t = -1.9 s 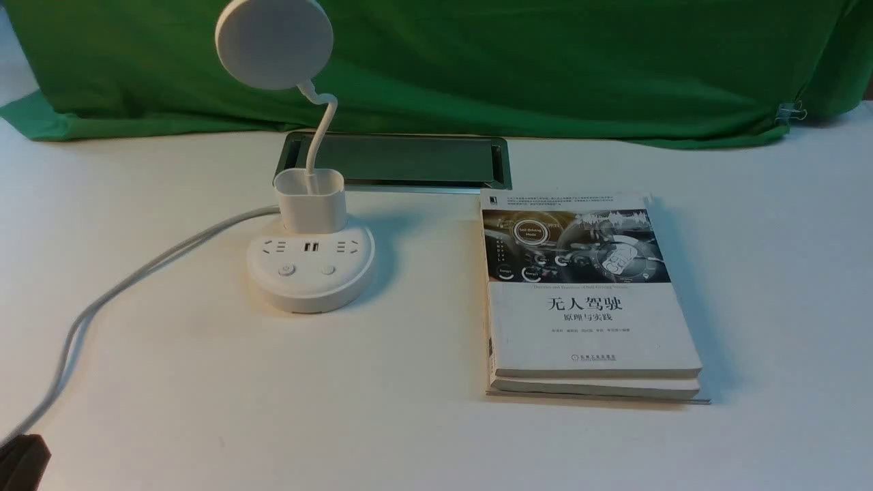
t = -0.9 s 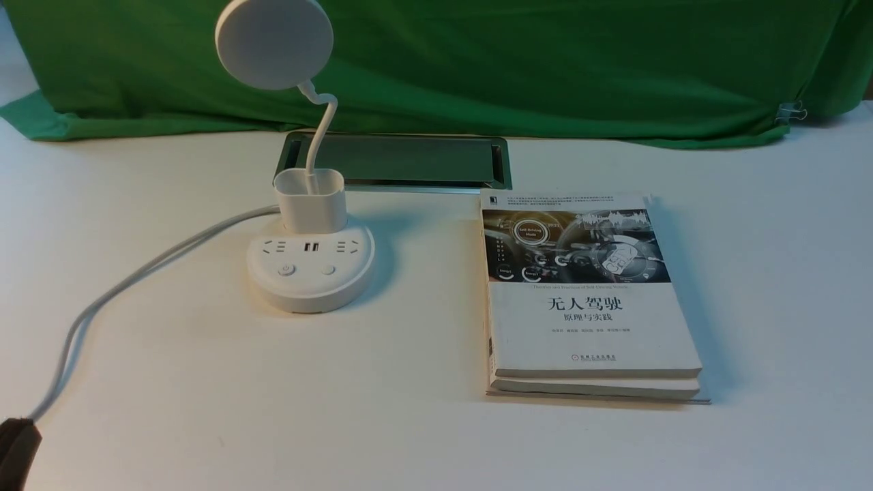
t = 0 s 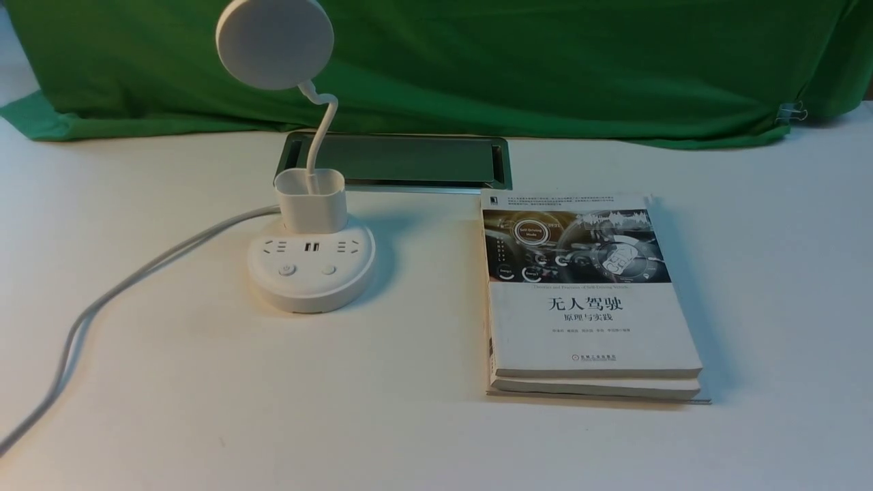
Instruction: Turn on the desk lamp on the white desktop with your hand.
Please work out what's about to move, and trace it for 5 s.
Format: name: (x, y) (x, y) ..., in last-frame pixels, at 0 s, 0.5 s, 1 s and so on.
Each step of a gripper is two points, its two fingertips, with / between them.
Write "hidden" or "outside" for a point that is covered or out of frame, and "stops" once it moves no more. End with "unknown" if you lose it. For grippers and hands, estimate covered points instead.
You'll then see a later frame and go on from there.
robot's left gripper: outside (155, 293)/(157, 292) (283, 273)/(285, 273) (331, 242)/(333, 242) (333, 243)/(335, 243) (331, 237)/(333, 237) (336, 238)/(338, 238) (341, 245)/(343, 245) (339, 253)/(341, 253) (341, 234)/(343, 234) (340, 243)/(342, 243)

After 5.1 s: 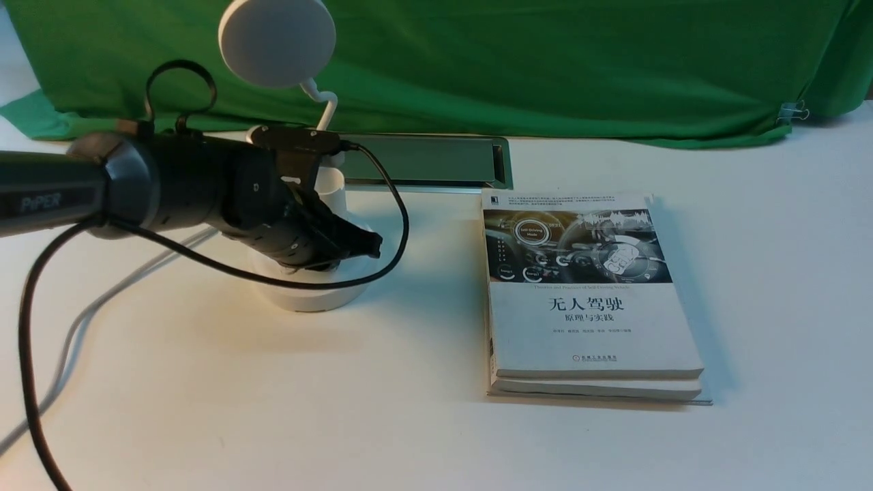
robot's left gripper: (340, 244)/(342, 244) (338, 238)/(340, 239) (336, 247)/(338, 247) (335, 251)/(337, 251) (320, 274)/(322, 274) (263, 264)/(265, 264) (161, 384)/(164, 385) (33, 336)/(37, 337) outside (32, 429)/(36, 430) (34, 430)/(37, 430)

